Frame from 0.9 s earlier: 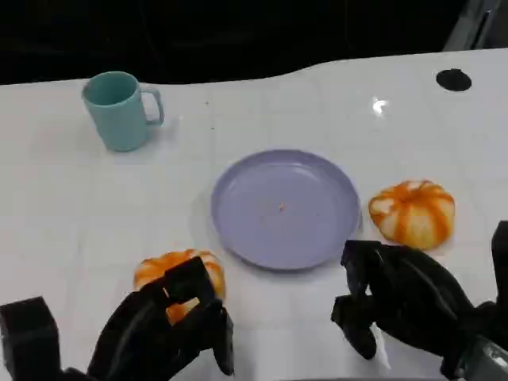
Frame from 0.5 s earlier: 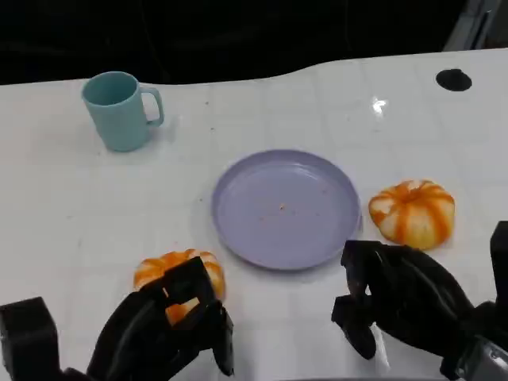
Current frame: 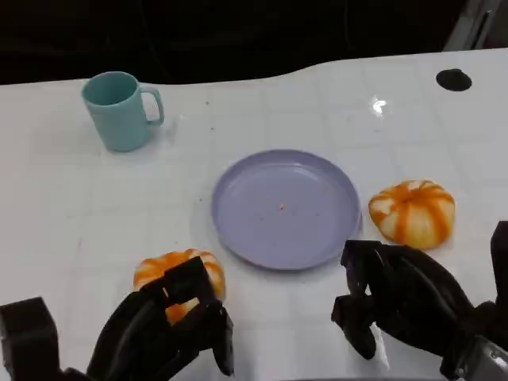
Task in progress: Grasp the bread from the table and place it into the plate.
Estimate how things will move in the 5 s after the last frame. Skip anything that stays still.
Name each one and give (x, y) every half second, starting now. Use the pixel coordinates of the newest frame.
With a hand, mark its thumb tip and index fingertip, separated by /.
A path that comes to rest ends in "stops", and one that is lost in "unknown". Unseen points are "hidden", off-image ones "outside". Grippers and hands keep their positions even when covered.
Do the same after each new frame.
orange-striped bread bun: (179, 287) (179, 287) (179, 287) (179, 287) (179, 284) (183, 269) (175, 278) (158, 276) (191, 213) (238, 173) (275, 183)
left robot hand: (217, 305)/(209, 302) (222, 297)/(220, 287) (210, 321)/(218, 242) (198, 329)/(208, 229) (188, 319)/(195, 245) (183, 296)/(190, 250) (183, 307)/(180, 259) (166, 314)/(160, 261) (199, 253)/(193, 200) (243, 211)/(240, 159) (273, 217)/(277, 169)

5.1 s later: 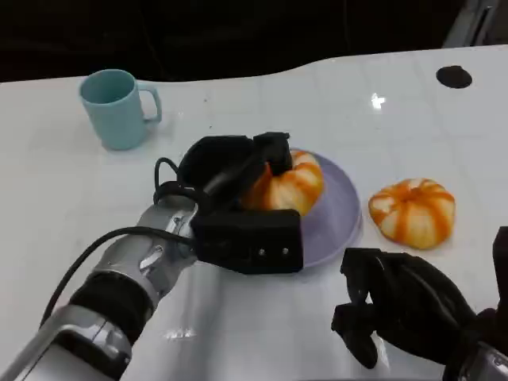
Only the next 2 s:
orange-striped bread bun: (281, 186) (264, 213) stops
left robot hand: (278, 219)/(283, 171) (268, 224)/(292, 160) (269, 226)/(293, 156) (266, 242)/(276, 191) (241, 291)/(235, 278)

